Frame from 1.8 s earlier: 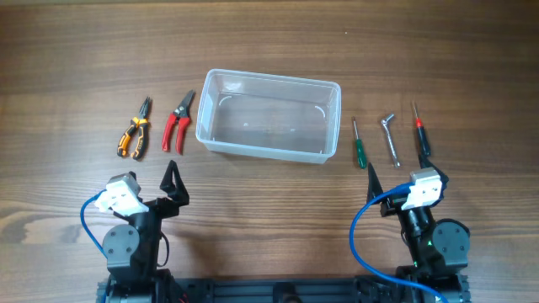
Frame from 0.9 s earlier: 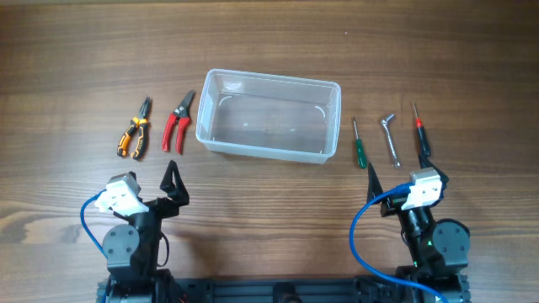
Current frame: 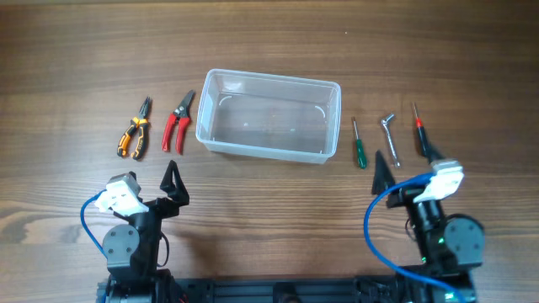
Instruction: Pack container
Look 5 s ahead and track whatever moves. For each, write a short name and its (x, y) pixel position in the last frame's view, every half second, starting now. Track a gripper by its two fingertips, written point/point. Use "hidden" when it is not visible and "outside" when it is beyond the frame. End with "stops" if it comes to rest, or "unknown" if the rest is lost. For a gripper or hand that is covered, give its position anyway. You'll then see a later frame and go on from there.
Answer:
silver L-shaped socket wrench: (391, 140) (391, 140) (391, 140) (391, 140) (391, 140) (391, 140) (391, 140) (391, 140) (405, 103) (330, 82) hidden
robot's right gripper: (380, 150)/(427, 144) (364, 106)/(405, 99) (385, 126)/(396, 124) (384, 133)/(398, 130) (384, 145)/(398, 143) (392, 144)/(392, 144) (385, 144)/(399, 142) (391, 143)/(392, 143) (401, 116)/(401, 116) (326, 79)/(326, 78) (275, 114)/(275, 113)

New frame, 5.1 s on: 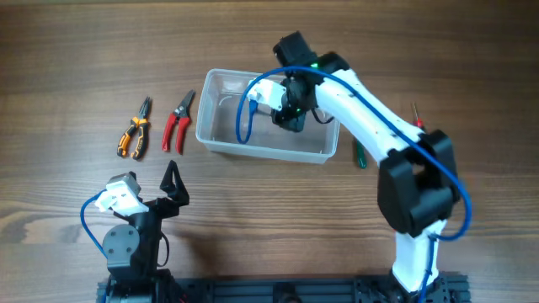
green screwdriver: (359, 145) (359, 145) (359, 145) (359, 145) (359, 145) (359, 145) (359, 145) (363, 145) (343, 143) (305, 138) (278, 140)
robot's right gripper: (276, 120)/(276, 120) (278, 133)/(279, 128) (309, 82)/(318, 75) (374, 118)/(387, 117) (358, 159)/(378, 158) (356, 149)/(372, 147) (354, 149)/(372, 147) (362, 152)/(363, 152) (377, 89)/(379, 89) (297, 122)/(298, 120) (288, 147)/(288, 146)

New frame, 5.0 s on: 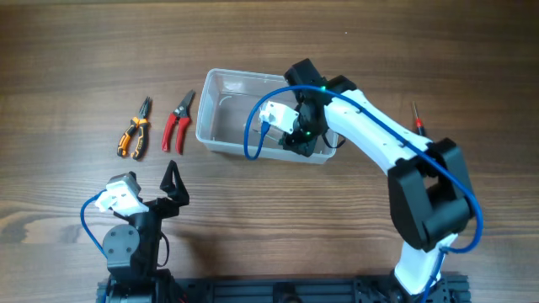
red and black screwdriver: (421, 132) (421, 132) (421, 132) (421, 132) (421, 132) (420, 132) (425, 94) (308, 50) (275, 98) (275, 100) (279, 119)
robot's right gripper: (288, 147)/(288, 146) (283, 152)/(291, 135) (392, 82)/(428, 75) (423, 127)/(452, 128) (413, 142)/(437, 143) (418, 136)/(420, 136) (424, 103)/(427, 103) (304, 63)/(306, 60) (281, 105)/(282, 102) (279, 108)/(280, 106) (283, 112)/(294, 96)

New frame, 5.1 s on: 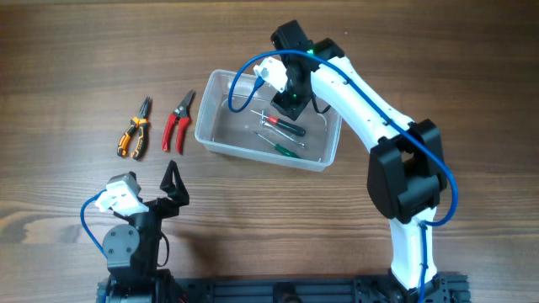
red-handled snips: (179, 123) (179, 123) (179, 123) (179, 123) (179, 123) (179, 123) (179, 123) (179, 123) (179, 122) (180, 124) (141, 24)
robot's left gripper: (133, 172)/(172, 162) (133, 172)/(172, 162) (133, 172)/(172, 162) (118, 169)/(159, 155) (106, 81)/(155, 78) (145, 94)/(161, 97) (162, 124)/(175, 127) (157, 130)/(172, 132) (164, 133)/(178, 136) (172, 135)/(173, 135) (135, 32)/(136, 32)
robot's right gripper: (283, 111)/(294, 95) (394, 42)/(436, 41) (434, 62)/(490, 71) stops

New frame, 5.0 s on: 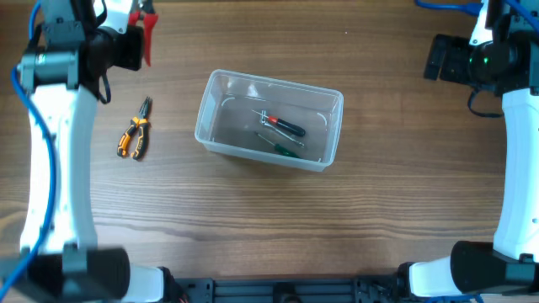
red-handled snips: (141, 24) (267, 76) (284, 133) (276, 144) stops
orange and black pliers: (136, 130) hidden (136, 130) (136, 130) (136, 130) (136, 130) (136, 130) (136, 130) (125, 122) (124, 100) (203, 78)
robot's left gripper: (135, 32)/(136, 32) (265, 80)/(265, 81) (269, 130)/(269, 131) (263, 113)/(267, 124) (152, 52)/(164, 56) (128, 128)/(142, 126) (139, 144)/(152, 143) (139, 137)/(149, 137) (142, 137)/(144, 137) (108, 94)/(110, 94) (233, 79)/(233, 80)

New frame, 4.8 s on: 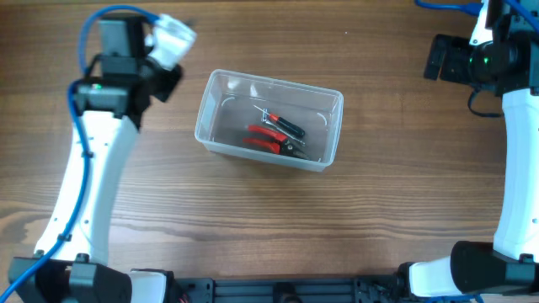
orange and black pliers: (158, 57) (269, 110) (267, 134) stops
robot's left gripper: (171, 61)/(172, 62) (265, 111)/(265, 111) (263, 131)/(265, 142) (259, 28)/(281, 73) (71, 53)/(120, 37) (67, 55)/(115, 37) stops
robot's right gripper: (433, 62)/(489, 71) (433, 62)/(489, 71) (433, 62)/(489, 71) (433, 62)/(489, 71) (433, 62)/(489, 71) (447, 63)/(511, 73) (484, 129)/outside (392, 146)/(441, 141) (386, 153)/(432, 149) (381, 156)/(426, 152) (380, 157)/(426, 151)

